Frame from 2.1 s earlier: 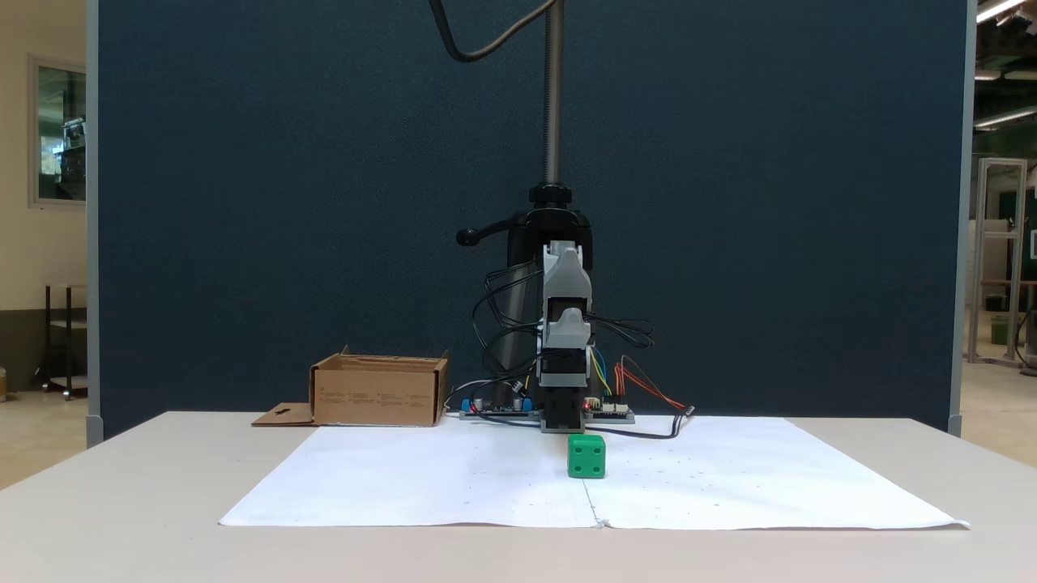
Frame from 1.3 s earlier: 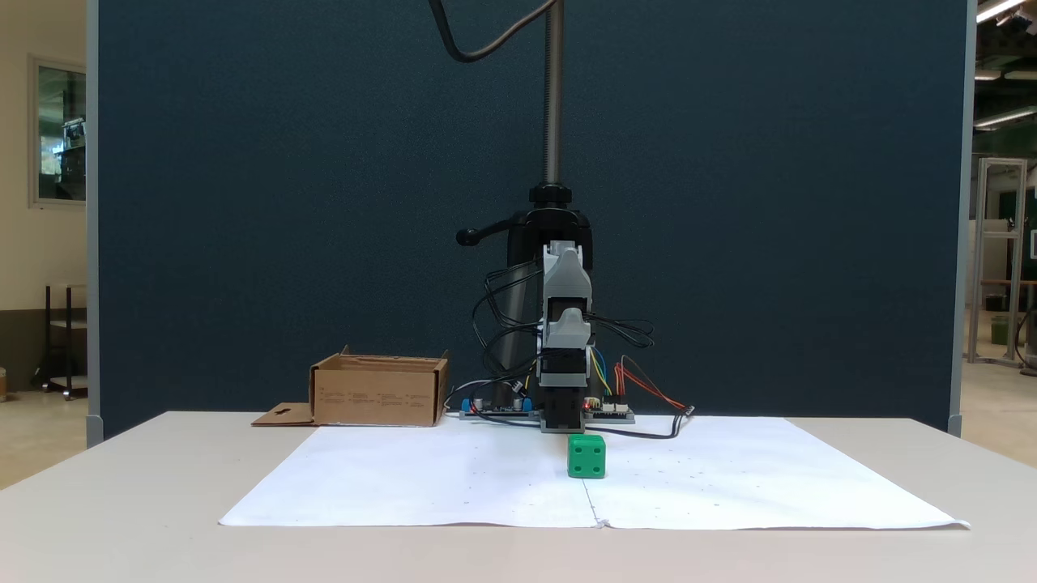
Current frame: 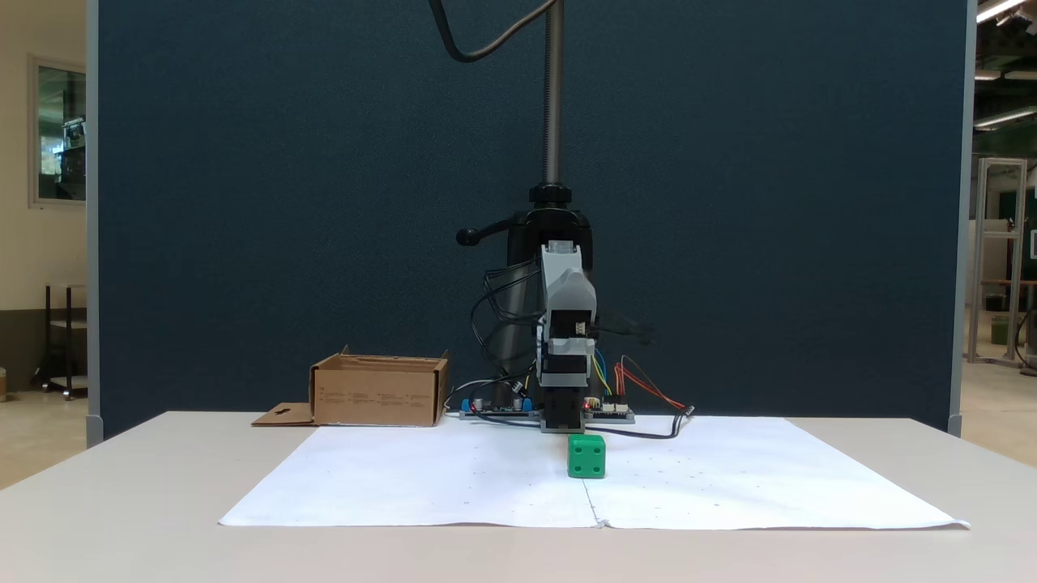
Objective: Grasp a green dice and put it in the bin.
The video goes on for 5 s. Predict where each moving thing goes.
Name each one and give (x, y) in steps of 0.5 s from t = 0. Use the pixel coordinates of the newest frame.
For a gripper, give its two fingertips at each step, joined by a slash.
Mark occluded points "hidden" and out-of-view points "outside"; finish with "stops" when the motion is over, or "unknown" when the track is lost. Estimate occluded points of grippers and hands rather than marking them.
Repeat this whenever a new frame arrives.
gripper: (579, 231)/(582, 278) (579, 250)/(580, 304) (577, 227)/(578, 283) (577, 219)/(578, 275) (577, 236)/(577, 290) (576, 199)/(576, 250) (565, 253)/(566, 290) (581, 274)/(578, 304) (581, 322)/(585, 339) (604, 349)/(604, 363) (607, 370)/(606, 382)

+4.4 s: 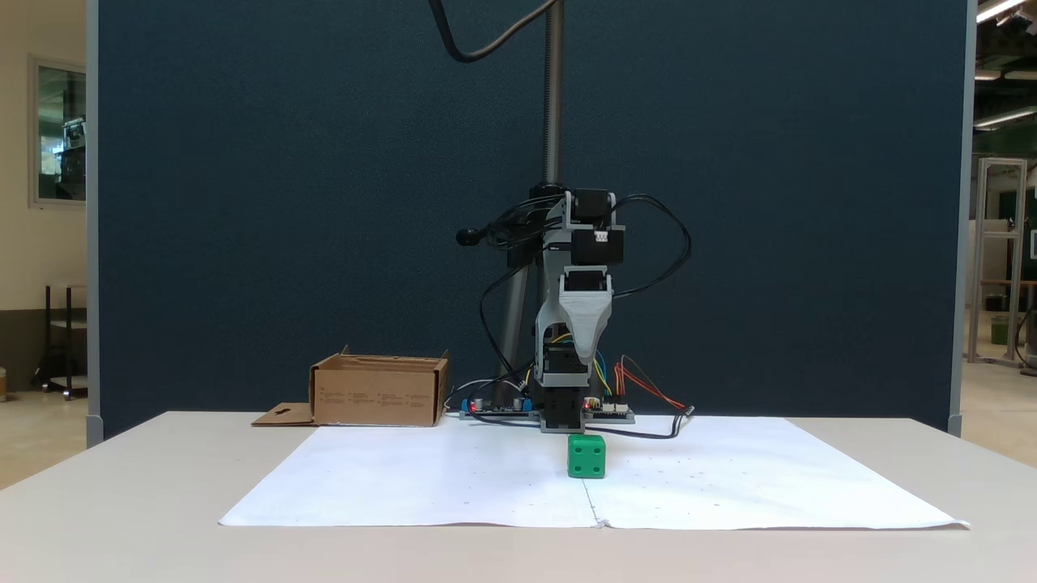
green dice: (587, 457) (587, 457) (587, 457) (587, 457) (587, 457) (587, 457) (587, 457) (585, 443) (582, 409) (578, 374) (540, 324)
gripper: (602, 340)/(602, 355) (606, 373)/(605, 382) (606, 381)/(606, 392) (601, 395)/(601, 405) (607, 433)/(605, 437) (596, 455)/(597, 457) (594, 475)/(595, 473) (595, 482)/(595, 480) (595, 483)/(596, 483) (584, 383)/(586, 392) (528, 322)/(535, 333)

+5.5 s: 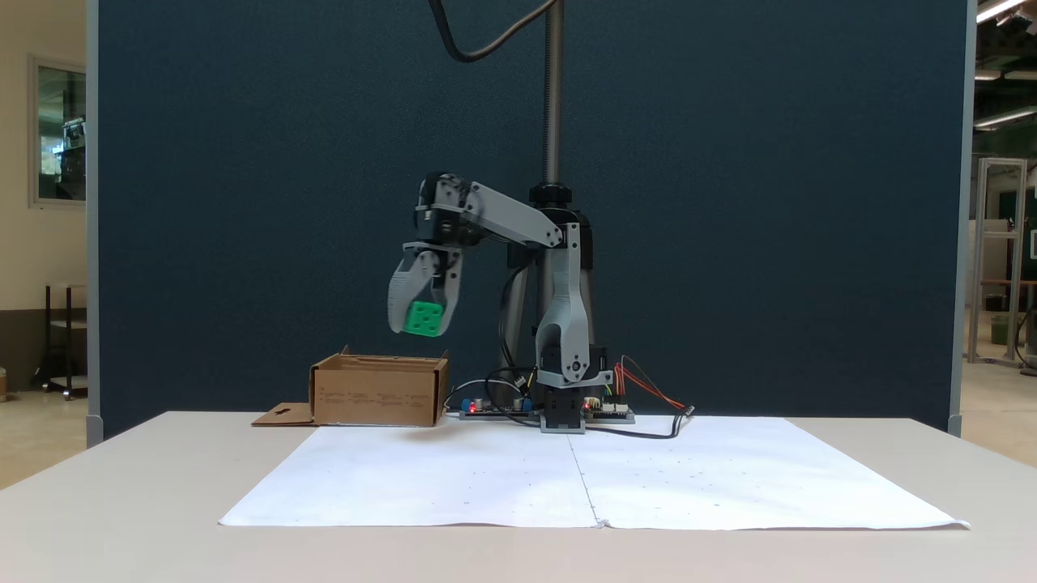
green dice: (425, 319) (383, 323) hidden hidden hidden hidden hidden hidden hidden hidden hidden
gripper: (367, 318)/(389, 327) (326, 305)/(346, 316) (337, 326)/(356, 334) (324, 318)/(358, 332) (301, 241)/(334, 271) (448, 203)/(469, 249) (556, 244)/(561, 289) (580, 312)/(581, 357) (564, 342)/(567, 388) (570, 327)/(572, 378) (569, 259)/(572, 308)

